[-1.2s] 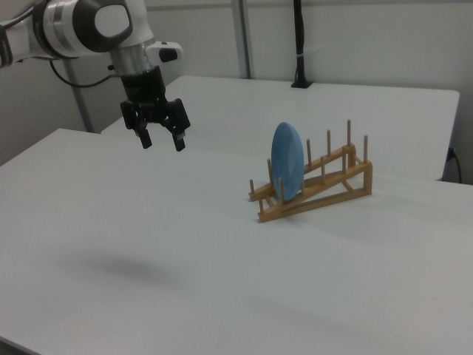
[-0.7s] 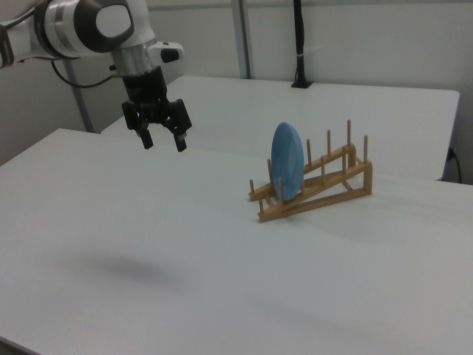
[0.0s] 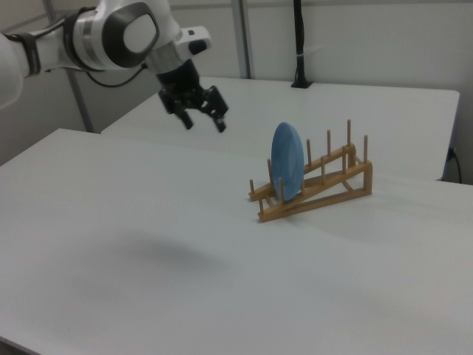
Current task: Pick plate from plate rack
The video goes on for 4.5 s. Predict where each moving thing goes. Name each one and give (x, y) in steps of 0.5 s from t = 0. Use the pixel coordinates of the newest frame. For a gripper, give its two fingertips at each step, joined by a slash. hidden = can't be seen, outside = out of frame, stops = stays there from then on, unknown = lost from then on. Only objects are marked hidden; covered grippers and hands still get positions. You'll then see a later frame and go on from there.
blue plate: (287, 162) (287, 162) (287, 162) (288, 162) (282, 163) (256, 162) (229, 162) (200, 184) (171, 218) (143, 251)
gripper: (221, 130)/(191, 128) (289, 137)/(262, 137) (303, 156)/(284, 156) (302, 154)/(290, 154) (303, 154)/(300, 154) (305, 134)/(303, 134) (268, 140)/(267, 140) (204, 202)/(202, 202) (186, 242)/(179, 242) (197, 198)/(164, 198)

